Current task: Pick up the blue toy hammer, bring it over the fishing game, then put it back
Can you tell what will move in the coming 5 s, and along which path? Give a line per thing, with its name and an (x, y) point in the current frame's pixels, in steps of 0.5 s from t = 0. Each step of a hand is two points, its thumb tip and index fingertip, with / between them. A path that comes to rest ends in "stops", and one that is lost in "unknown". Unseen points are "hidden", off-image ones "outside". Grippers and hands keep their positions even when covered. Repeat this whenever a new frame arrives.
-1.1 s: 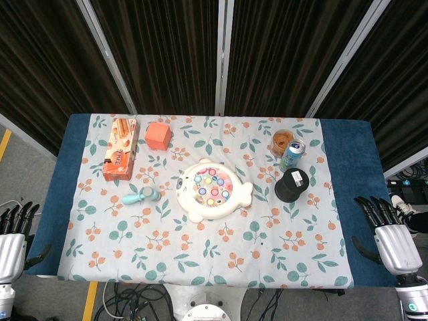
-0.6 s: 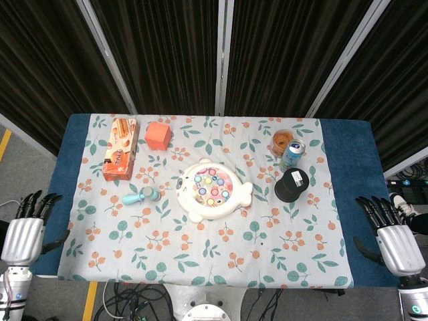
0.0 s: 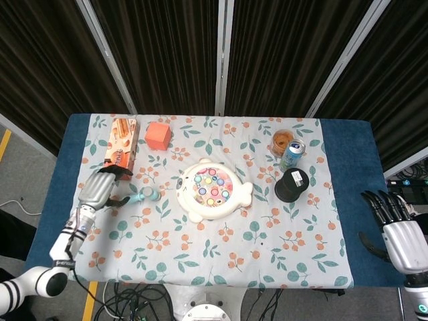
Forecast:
blue toy hammer: (142, 196) (142, 196) (142, 196) (142, 196) (142, 194) (155, 189) (182, 177) (194, 175) (192, 176) (191, 174) (187, 172)
left robot hand: (129, 197)/(132, 174) (141, 203)/(144, 183) (145, 200)/(146, 186) (146, 198)/(147, 186) (147, 197)/(146, 186) (159, 191)/(158, 180) (184, 179)/(187, 169) (196, 177)/(199, 167) (194, 177)/(197, 167) (192, 176)/(195, 166) (189, 175)/(191, 164)
right robot hand: (359, 232)/(361, 193) (360, 232)/(362, 193) (360, 232)/(362, 193) (359, 232)/(362, 193) (360, 232)/(362, 193) (361, 233)/(363, 194) (363, 235)/(365, 196) (365, 235)/(368, 196) stops

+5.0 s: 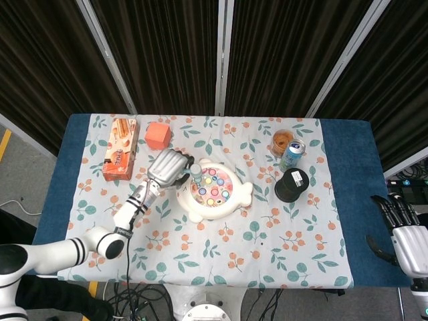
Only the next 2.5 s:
blue toy hammer: (187, 172) (157, 185) (147, 194) stops
left robot hand: (189, 175)/(191, 164) (161, 188)/(160, 178) (152, 197)/(150, 187) (150, 202)/(153, 187) (149, 205)/(156, 183) (75, 188)/(70, 160)

